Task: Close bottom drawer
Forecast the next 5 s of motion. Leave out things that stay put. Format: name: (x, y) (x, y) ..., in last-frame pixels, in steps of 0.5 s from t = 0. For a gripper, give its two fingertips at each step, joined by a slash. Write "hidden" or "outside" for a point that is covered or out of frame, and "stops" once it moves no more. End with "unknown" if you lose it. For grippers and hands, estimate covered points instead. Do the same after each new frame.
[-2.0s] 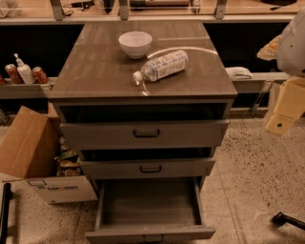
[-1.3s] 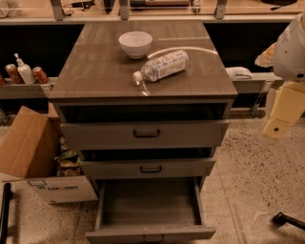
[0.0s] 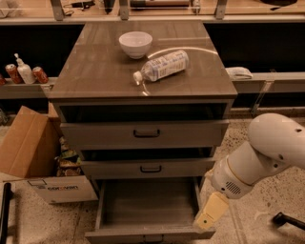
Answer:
robot gripper with yellow fingers: (198, 232)/(197, 224) (197, 233)/(196, 227) (195, 232)/(193, 226) (186, 231)/(185, 226) (178, 228)/(177, 224) (177, 230)/(177, 226) (175, 237)/(175, 233) (176, 240)/(176, 238) (177, 242)/(176, 242) (174, 242)/(173, 242) (171, 242)/(170, 242)

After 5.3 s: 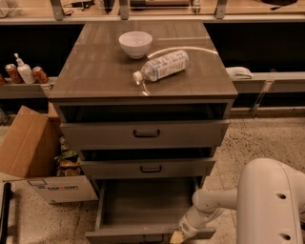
grey drawer with black handle: (150, 211) (150, 210) (150, 209) (150, 209) (150, 209) (150, 209) (150, 209) (150, 208) (150, 205) (149, 202) (149, 201)
robot gripper with yellow fingers: (169, 242)/(168, 242) (167, 242)/(167, 241) (166, 240)/(166, 238) (165, 239)/(166, 235) (165, 239)/(166, 235) (165, 239)/(166, 235) (165, 239)/(166, 235) (165, 239)/(166, 236) (162, 240)/(163, 236) stops

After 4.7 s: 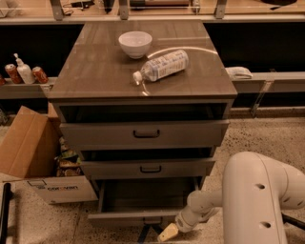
grey drawer with black handle: (149, 201) (149, 201) (149, 201) (149, 194) (149, 194) (149, 193) (148, 190) (148, 187) (148, 184) stops
robot gripper with yellow fingers: (159, 240)/(160, 236) (165, 238)/(165, 233) (173, 231)/(173, 226) (176, 222)/(175, 217) (178, 221)/(177, 217) (180, 217)/(179, 213) (180, 208)/(179, 204) (178, 203)/(177, 199) (176, 197)/(175, 194) stops

